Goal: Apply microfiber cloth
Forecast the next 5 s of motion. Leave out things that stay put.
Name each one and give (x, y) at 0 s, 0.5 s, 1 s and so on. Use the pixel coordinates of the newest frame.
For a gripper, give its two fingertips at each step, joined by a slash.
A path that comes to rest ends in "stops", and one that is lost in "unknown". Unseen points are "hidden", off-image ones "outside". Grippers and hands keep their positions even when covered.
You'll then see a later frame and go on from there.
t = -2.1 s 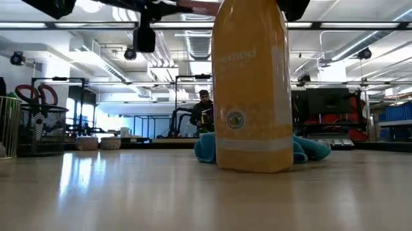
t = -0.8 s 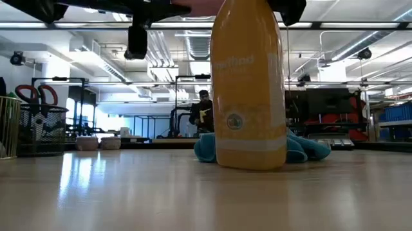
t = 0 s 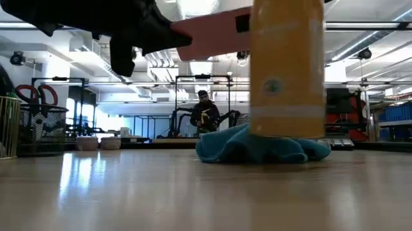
orange spray bottle: (287, 24) (346, 42) (350, 61) (354, 79) (356, 86) (355, 86) (354, 87) (354, 87) (354, 87) (361, 87) (372, 89)
pink smartphone: (220, 33) (245, 62) (239, 86) (233, 110) (234, 122) (240, 127) (246, 131) (246, 136) (244, 140) stops
teal microfiber cloth: (262, 144) (260, 144) (253, 145) (246, 147) (244, 148) (246, 150) stops
left gripper: (192, 41)/(189, 36) (218, 69)/(214, 65) (213, 90)/(214, 83) (209, 110)/(214, 101) (206, 120)/(213, 108) (204, 122)/(211, 108) (202, 125)/(210, 108) (196, 111)/(201, 98) (188, 92)/(191, 85) (182, 82)/(185, 78) (178, 92)/(181, 88)
right gripper: outside outside outside (358, 17)/(341, 10) outside outside outside outside outside (315, 124)/(310, 122) (315, 138)/(310, 135)

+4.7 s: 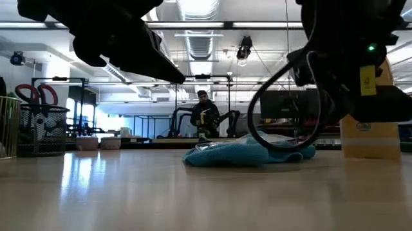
pink smartphone: (243, 142) (243, 142) (207, 148) (207, 148) (207, 148) (207, 148) (207, 148) (200, 145) (194, 126) (211, 108) (233, 59)
teal microfiber cloth: (248, 151) (248, 151) (238, 151) (238, 151) (238, 151) (238, 151) (238, 151) (238, 151) (238, 150) stops
left gripper: (182, 83)/(185, 78) (175, 98)/(178, 94) (172, 147)/(176, 144) (171, 147)/(176, 143) (163, 128)/(167, 124) (156, 143)/(160, 139) (156, 157)/(161, 153) (158, 155)/(164, 152) (164, 152)/(169, 148) (168, 152)/(172, 148) (171, 149)/(174, 145)
right gripper: (324, 128)/(319, 126) (309, 145)/(304, 142) (253, 144)/(247, 142) (264, 131)/(259, 128) (268, 123)/(263, 119) (259, 146)/(253, 133) (256, 150)/(244, 130) (243, 142)/(229, 132) (216, 122)/(213, 103) (227, 92)/(224, 81) (245, 29)/(243, 19)

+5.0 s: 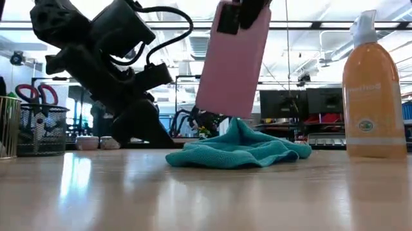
pink smartphone: (233, 59) (242, 90) (248, 111) (248, 128) (250, 145) (250, 148) (250, 147) (249, 144) (249, 145) (250, 146) (254, 147)
left gripper: (171, 149)/(174, 145) (172, 148)/(176, 145) (173, 148)/(176, 145) (173, 148)/(176, 145) (174, 147)/(178, 144) (176, 146)/(180, 142) (178, 144)/(181, 140) (176, 146)/(180, 143) (180, 147)/(185, 142) (194, 140)/(199, 135) (220, 132)/(224, 128)
right gripper: (245, 29)/(243, 19) (248, 61)/(247, 52) (252, 79)/(256, 70) (253, 73)/(258, 67) (252, 93)/(250, 90) (253, 131)/(250, 129) (251, 124)/(248, 122) (253, 139)/(249, 137) (272, 139)/(267, 137) (289, 143)/(283, 138) (297, 147)/(290, 137)

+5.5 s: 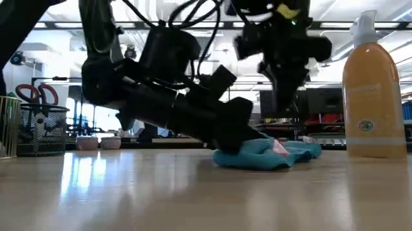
pink smartphone: (269, 148) (257, 147) (206, 136) (159, 128) (185, 130) (210, 133) (231, 138) (221, 143) (204, 147) (200, 148) (200, 148)
teal microfiber cloth: (266, 153) (252, 154) (209, 146) (179, 137) (191, 140) (205, 144) (222, 148) (208, 151) (187, 153) (182, 152) (182, 151)
left gripper: (263, 142)/(268, 137) (233, 145)/(238, 140) (180, 145)/(186, 136) (151, 138)/(158, 124) (176, 130)/(181, 122) (201, 133)/(206, 129) (227, 152)/(232, 149) (207, 152)/(212, 149) (176, 148)/(181, 145) (165, 146)/(170, 142) (161, 145)/(166, 142)
right gripper: (283, 116)/(278, 112) (293, 144)/(287, 141) (241, 136)/(235, 132) (195, 120)/(189, 115) (205, 115)/(200, 110) (225, 116)/(219, 111) (257, 127)/(252, 122) (251, 132)/(246, 128) (236, 136)/(230, 131) (215, 119)/(210, 115) (214, 97)/(209, 93)

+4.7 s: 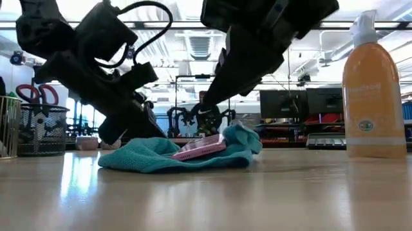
pink smartphone: (200, 148) (200, 148) (201, 148) (202, 148) (204, 149) (204, 149) (204, 149) (199, 148) (195, 149) (191, 151) (184, 155)
left gripper: (164, 145)/(169, 141) (160, 146)/(165, 142) (153, 145)/(158, 142) (155, 145)/(160, 142) (156, 144)/(162, 141) (157, 144)/(162, 141) (157, 144)/(163, 141) (158, 144)/(163, 141) (159, 144)/(164, 141) (161, 144)/(166, 141) (163, 144)/(168, 141)
right gripper: (205, 110)/(200, 107) (220, 89)/(215, 84) (212, 103)/(209, 101) (211, 117)/(205, 113) (209, 131)/(202, 126) (199, 131)/(192, 127) (200, 133)/(193, 128) (206, 138)/(199, 133) (203, 139)/(198, 136) (209, 138)/(203, 134) (218, 134)/(213, 130)

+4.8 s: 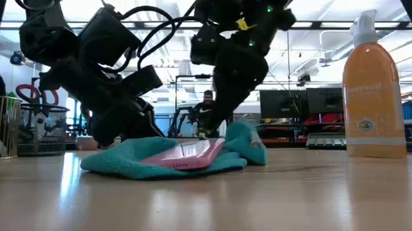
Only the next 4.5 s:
pink smartphone: (184, 155) (184, 155) (184, 155) (184, 155) (185, 155) (186, 153) (186, 152) (192, 154) (198, 155) (202, 157)
teal microfiber cloth: (175, 153) (175, 153) (174, 153) (174, 153) (175, 155) (178, 150) (181, 145) (183, 147) (185, 149) (186, 150)
right gripper: (210, 133)/(205, 130) (230, 135)/(225, 131) (250, 136)/(244, 132) (270, 137)/(263, 133) (241, 145)/(233, 141) (227, 124)/(219, 121) (204, 99)/(199, 94) (196, 114)/(191, 110) (189, 130)/(184, 125) (187, 128)/(182, 123)

